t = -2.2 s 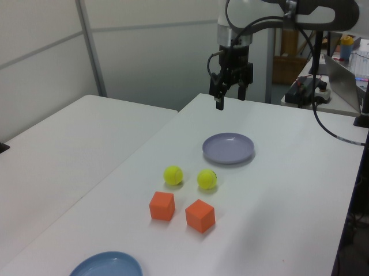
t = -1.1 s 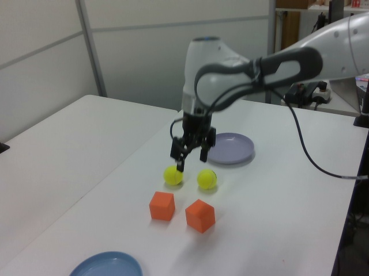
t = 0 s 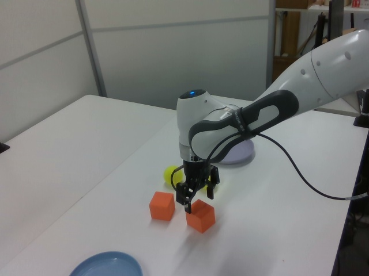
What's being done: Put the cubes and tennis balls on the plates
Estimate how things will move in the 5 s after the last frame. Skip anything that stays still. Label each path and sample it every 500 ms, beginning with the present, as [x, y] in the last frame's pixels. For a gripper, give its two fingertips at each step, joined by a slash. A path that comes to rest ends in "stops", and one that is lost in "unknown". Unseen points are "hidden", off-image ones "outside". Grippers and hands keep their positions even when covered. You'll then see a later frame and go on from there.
orange cube: [200, 216] [201, 215] [198, 216] [174, 219] [139, 230] [118, 256] [110, 267] [107, 271] stops
gripper: [209, 199]/[188, 212] [212, 204]/[192, 218] [207, 213]/[194, 223] [181, 207]/[167, 217] [148, 221]/[133, 232] [125, 254]/[109, 268] [117, 260]/[101, 274] [116, 254]/[90, 274] [138, 206]/[119, 227] [158, 180]/[147, 199] [168, 179]/[157, 196]

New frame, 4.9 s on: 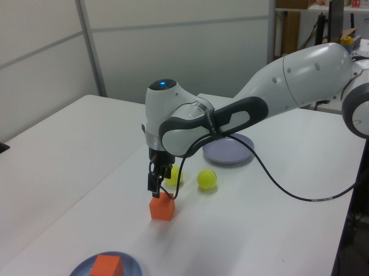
orange cube: [162, 206] [162, 206] [161, 205] [161, 204] [160, 203] [158, 204] [140, 204] [112, 220] [99, 249] [101, 254] [100, 259]
gripper: [167, 179]/[156, 197] [172, 186]/[162, 204] [172, 193]/[162, 212] [171, 195]/[161, 214] [172, 192]/[162, 210] [169, 201]/[161, 216] [155, 194]/[147, 205] [121, 224]/[110, 239] [109, 246]/[98, 263] [112, 252]/[101, 269] [113, 244]/[97, 268]

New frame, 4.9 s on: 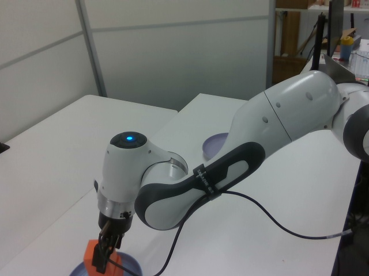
yellow tennis ball: [207, 179] [207, 179] [207, 179] [207, 179] [207, 179] [207, 179] [208, 178] [211, 173] [222, 151] [232, 150] [230, 151]
gripper: [114, 249]/[100, 271] [121, 205]/[102, 227] [170, 158]/[150, 173] [205, 149]/[185, 161] [214, 157]/[195, 167] [219, 162]/[201, 172] [219, 171]/[200, 181] [213, 178]/[200, 185] [230, 148]/[216, 153] [238, 151]/[224, 155] [234, 140]/[214, 145]

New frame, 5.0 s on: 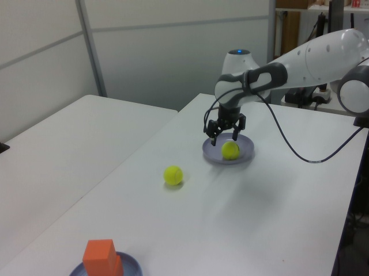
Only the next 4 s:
yellow tennis ball: [173, 175] [173, 175] [173, 175] [173, 174] [177, 161] [215, 133] [228, 134] [232, 140] [237, 141]
gripper: [234, 140]/[214, 145] [205, 144]/[186, 149] [184, 160]/[165, 167] [181, 176]/[162, 183] [176, 160]/[162, 165] [221, 128]/[207, 132] [235, 137]/[221, 141] [236, 128]/[217, 133] [225, 112]/[205, 117]

